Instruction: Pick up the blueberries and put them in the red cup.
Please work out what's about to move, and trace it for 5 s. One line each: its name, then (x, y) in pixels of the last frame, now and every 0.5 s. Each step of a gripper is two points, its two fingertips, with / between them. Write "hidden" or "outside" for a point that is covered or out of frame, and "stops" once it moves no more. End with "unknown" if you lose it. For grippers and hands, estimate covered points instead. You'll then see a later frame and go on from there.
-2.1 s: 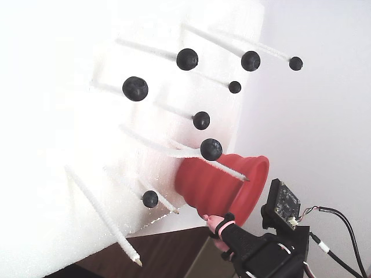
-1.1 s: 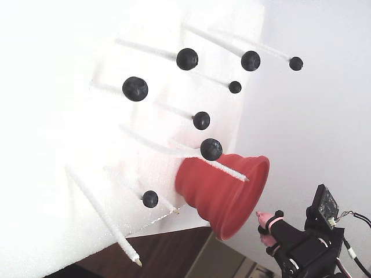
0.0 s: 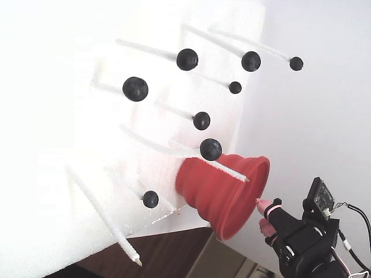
black gripper with pink fingertips: (259, 203)/(260, 221) (265, 197)/(267, 217) (266, 194)/(268, 213) (269, 189)/(269, 208) (270, 184)/(270, 204) (261, 175)/(262, 195) (241, 162)/(244, 184) (219, 152)/(224, 175) (205, 140)/(213, 164) (199, 126)/(208, 152) (194, 117)/(203, 142)

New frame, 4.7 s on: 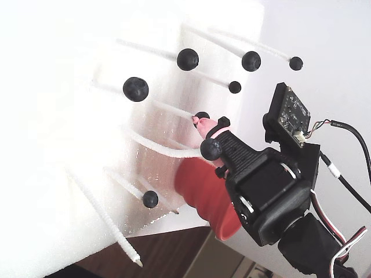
black gripper with pink fingertips: (197, 122)/(206, 147) (191, 114)/(201, 139) (187, 109)/(197, 132) (189, 111)/(198, 128) (190, 111)/(198, 127) (195, 111)/(203, 128) (197, 125)/(205, 142) (211, 136)/(218, 153) (232, 149)/(237, 167) (252, 169)/(255, 185) (267, 184)/(268, 201)

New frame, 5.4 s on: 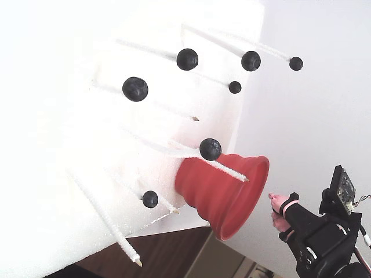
black gripper with pink fingertips: (272, 197)/(272, 213) (267, 200)/(267, 215) (261, 202)/(261, 217) (259, 202)/(259, 218) (259, 199)/(260, 217) (260, 193)/(261, 211) (261, 188)/(263, 206) (269, 179)/(271, 198) (270, 170)/(272, 189) (268, 158)/(269, 178) (263, 145)/(265, 166)

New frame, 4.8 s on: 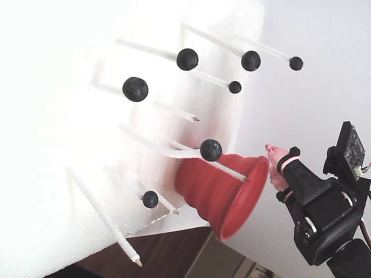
black gripper with pink fingertips: (269, 149)/(270, 170) (254, 138)/(257, 160) (235, 131)/(241, 153) (224, 123)/(231, 146) (230, 108)/(237, 132) (227, 97)/(235, 121) (224, 87)/(233, 112) (223, 79)/(232, 105) (218, 78)/(228, 104) (225, 75)/(234, 100) (223, 76)/(232, 97)

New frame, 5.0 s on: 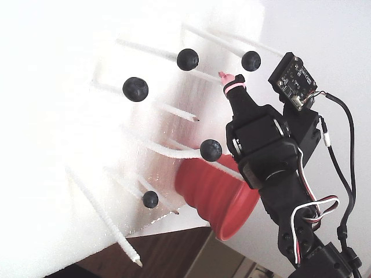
black gripper with pink fingertips: (223, 76)/(232, 97) (227, 75)/(235, 94) (228, 77)/(236, 95) (229, 78)/(237, 95) (232, 81)/(239, 97) (239, 86)/(246, 102) (248, 96)/(253, 112) (256, 111)/(261, 127) (265, 127)/(268, 143) (269, 145)/(272, 160) (270, 163)/(272, 178)

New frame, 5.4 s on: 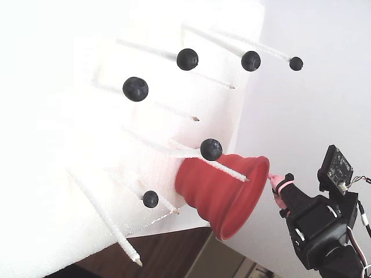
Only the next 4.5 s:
black gripper with pink fingertips: (271, 177)/(273, 192) (270, 189)/(272, 204) (269, 201)/(271, 215) (267, 213)/(270, 227) (265, 216)/(268, 230) (260, 218)/(263, 233) (254, 219)/(257, 235) (248, 221)/(251, 237) (238, 214)/(241, 232) (205, 214)/(212, 233)

